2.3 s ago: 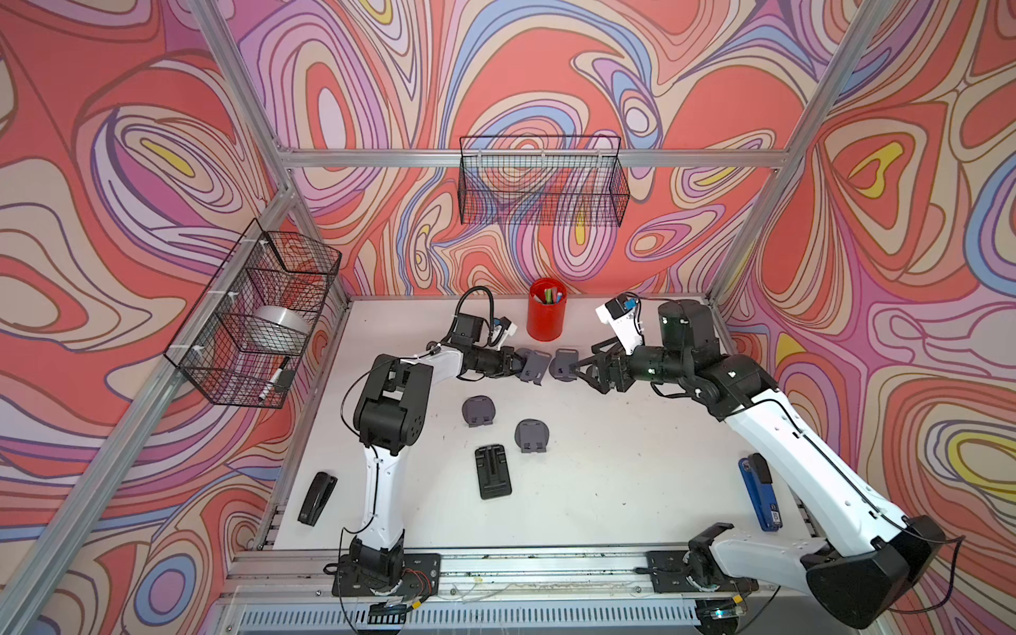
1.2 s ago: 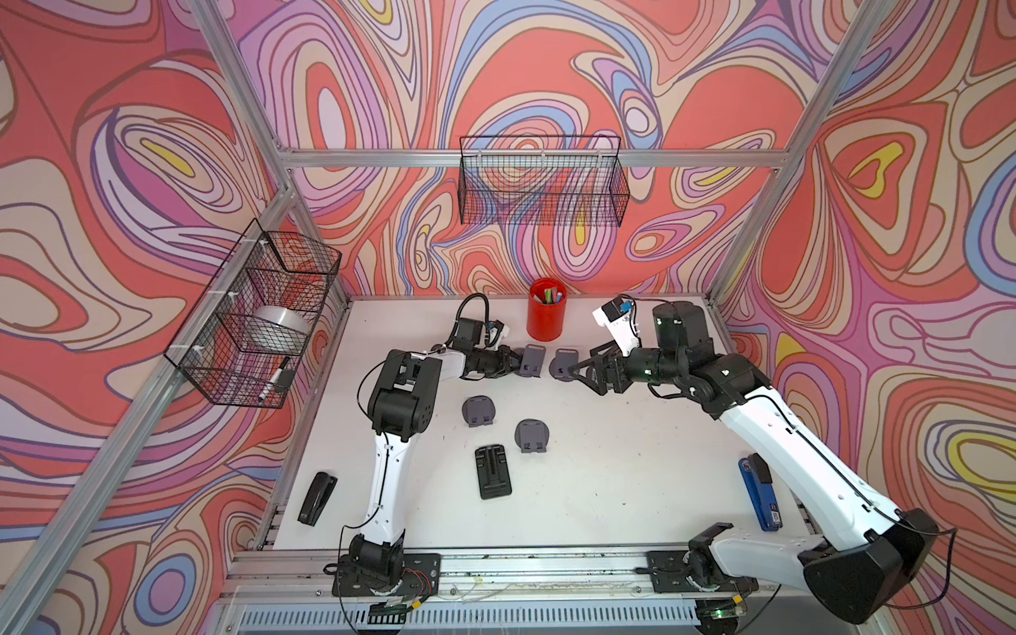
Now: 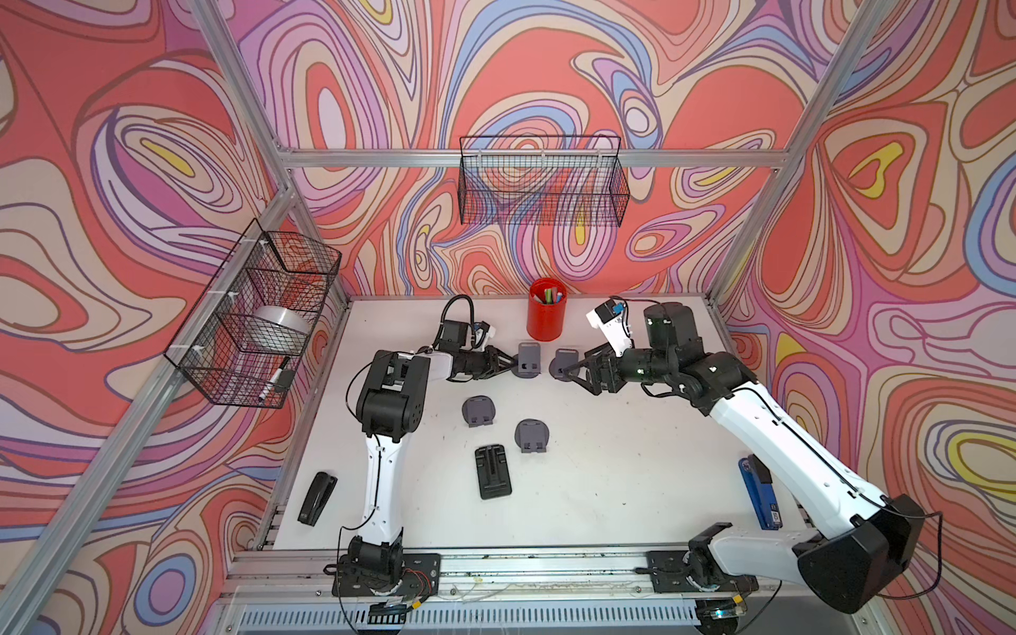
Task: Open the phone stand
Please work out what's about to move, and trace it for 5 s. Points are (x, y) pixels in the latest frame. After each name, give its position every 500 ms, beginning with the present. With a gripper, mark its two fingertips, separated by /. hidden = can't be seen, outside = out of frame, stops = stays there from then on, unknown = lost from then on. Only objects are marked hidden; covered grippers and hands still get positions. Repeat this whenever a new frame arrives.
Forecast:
robot's left gripper: (511, 367)/(516, 364) (505, 364)/(510, 361) (510, 354)/(515, 351) (521, 349)/(526, 347) (525, 353)/(529, 352) (529, 350)/(529, 350) (520, 350)/(520, 350) (520, 350)/(522, 349) (519, 361)/(524, 359) (531, 353)/(535, 351) (529, 351)/(533, 349)

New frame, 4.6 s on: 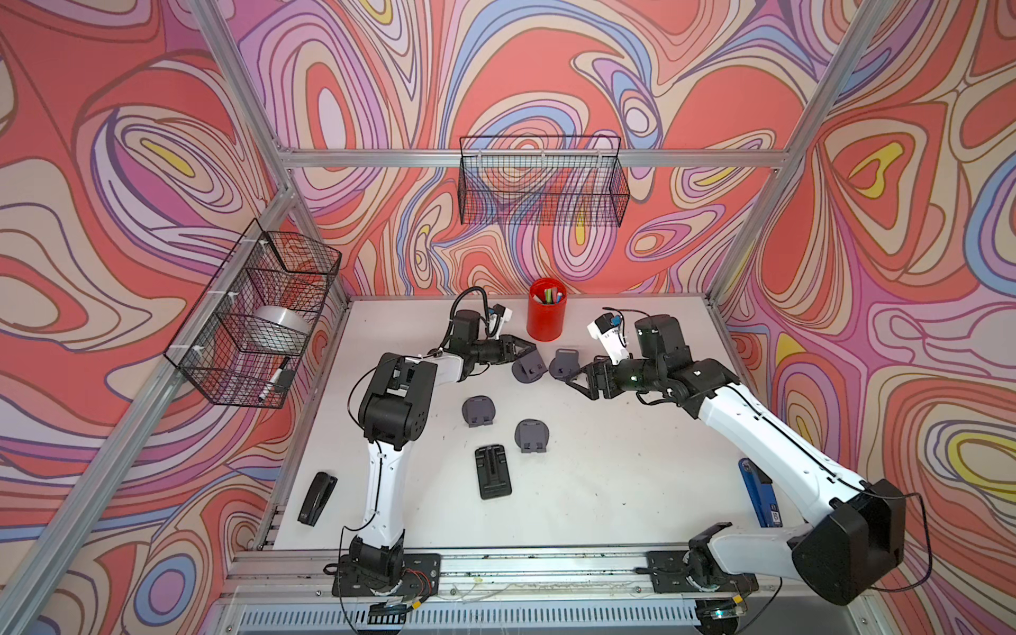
grey phone stand: (529, 365) (529, 365) (529, 365) (528, 366) (525, 372) (524, 382) (525, 392) (519, 389) stops
robot's left gripper: (531, 349)/(534, 348) (530, 352)/(534, 350) (533, 365)/(537, 364) (534, 361)/(534, 361) (526, 369)/(526, 369) (527, 373)/(527, 373) (525, 387)/(525, 387) stops
robot's right gripper: (567, 380)/(587, 371) (567, 381)/(588, 372) (567, 384)/(588, 375) (569, 389)/(588, 384) (572, 391)/(582, 390) (573, 399)/(579, 400) (563, 411)/(566, 412) (551, 409)/(551, 409) (537, 405)/(537, 405) (529, 399)/(529, 399) (525, 401)/(525, 401)

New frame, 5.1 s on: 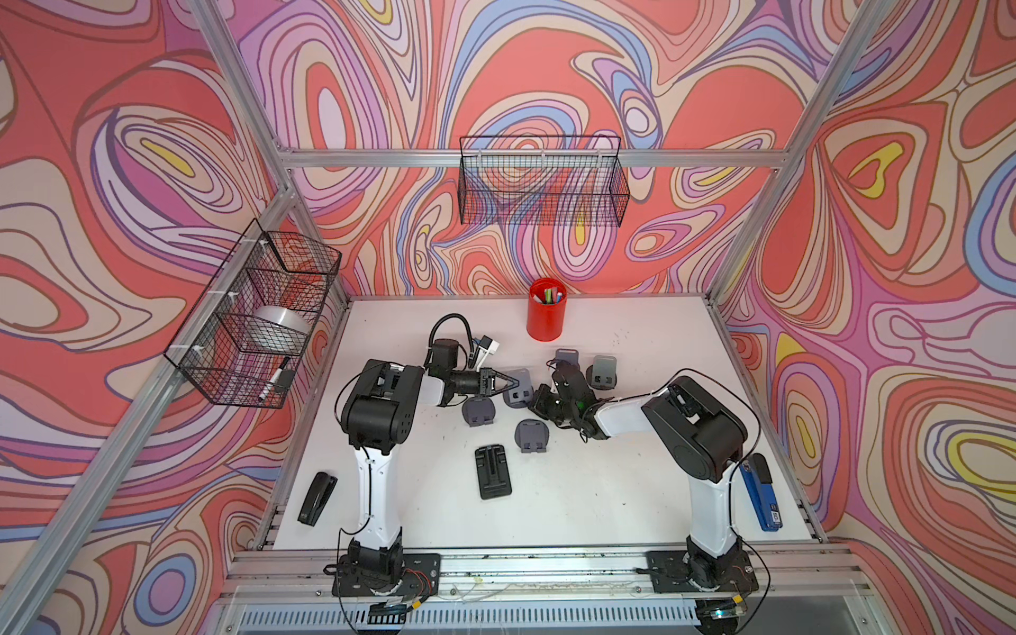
robot's left gripper: (517, 385)/(517, 385) (516, 385)/(516, 385) (515, 387)/(516, 387) (516, 385)/(517, 385) (517, 376)/(518, 376) (516, 370)/(516, 370) (511, 365)/(516, 363) (485, 345)/(504, 343) (446, 349)/(479, 345) (427, 353)/(463, 347) (426, 361)/(463, 355)
robot's right gripper: (525, 401)/(525, 401) (525, 400)/(526, 400) (525, 400)/(526, 400) (526, 400)/(526, 400) (540, 411)/(547, 415) (545, 404)/(554, 408) (546, 401)/(556, 405) (528, 397)/(555, 404) (522, 436)/(553, 440) (520, 434)/(547, 437) (523, 435)/(545, 436)

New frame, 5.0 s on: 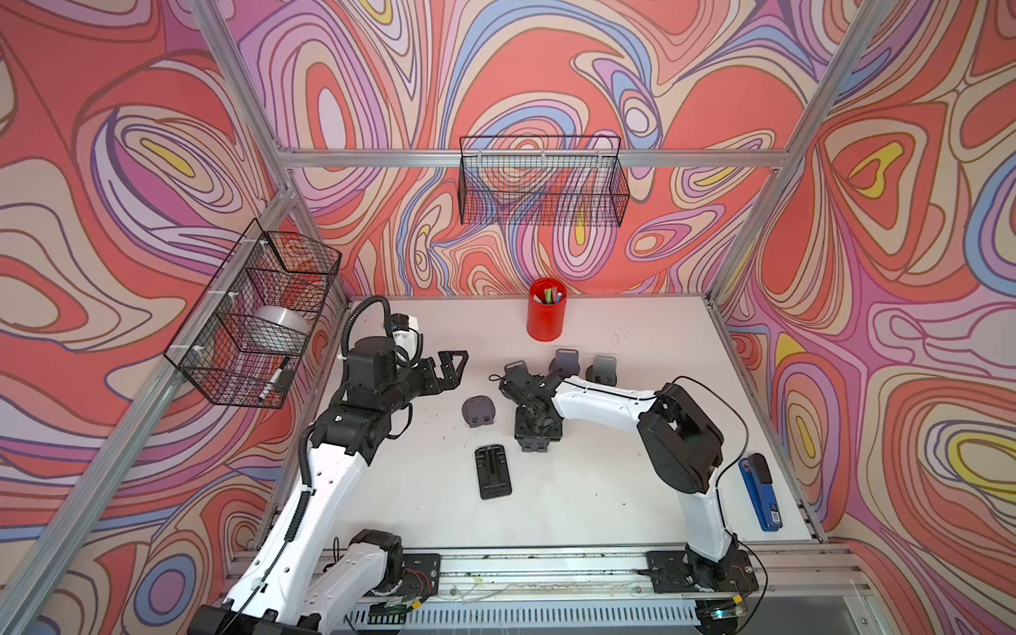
grey phone stand: (533, 435) (544, 423) (557, 401) (557, 395) stops
robot's left gripper: (426, 361)/(463, 355) (437, 371)/(472, 366) (491, 410)/(519, 406) (522, 401)/(539, 398) (531, 397)/(544, 394) (530, 398)/(543, 395) (530, 403)/(542, 401) (543, 400)/(550, 399) (550, 394)/(551, 394) stops
robot's right gripper: (523, 435)/(545, 436) (529, 435)/(551, 434) (545, 399)/(568, 399) (546, 396)/(569, 395) (546, 395)/(569, 395) stops

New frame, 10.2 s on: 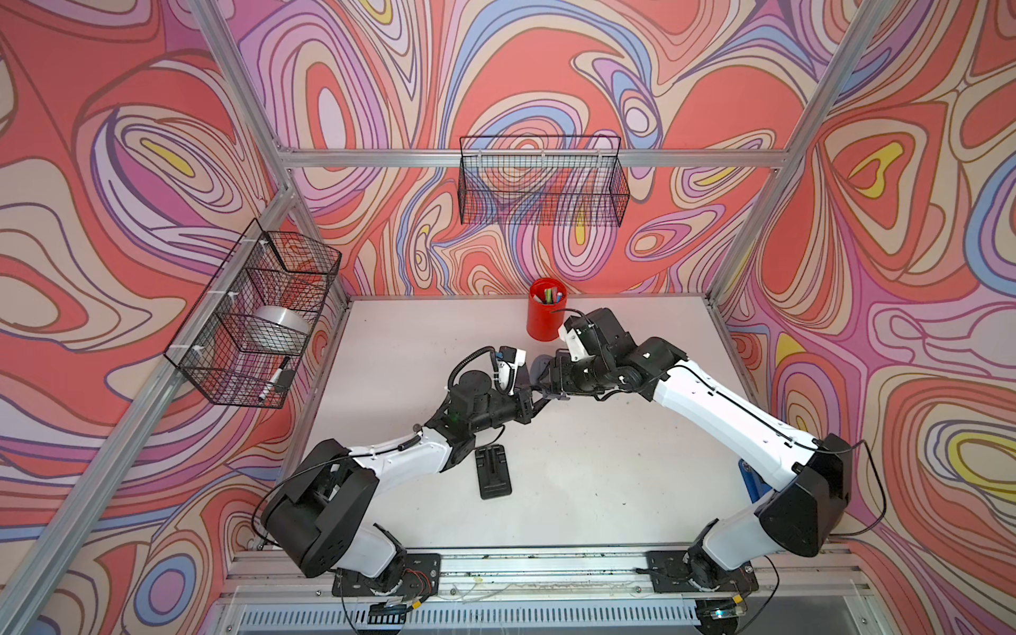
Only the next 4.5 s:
robot's left gripper: (554, 391)/(554, 392) (550, 390)/(550, 390) (541, 393)/(546, 395) (537, 383)/(547, 386) (545, 383)/(552, 385) (551, 384)/(552, 384) (553, 383)/(554, 383) (560, 375)/(560, 376) (559, 362)/(560, 363) (563, 360)/(563, 360)
robot's right gripper: (539, 383)/(560, 384) (541, 384)/(562, 384) (544, 390)/(565, 389) (546, 392)/(567, 391) (544, 393)/(565, 391) (545, 393)/(566, 392) (545, 392)/(566, 392) (555, 375)/(578, 375) (577, 356)/(582, 358) (568, 351)/(571, 353)

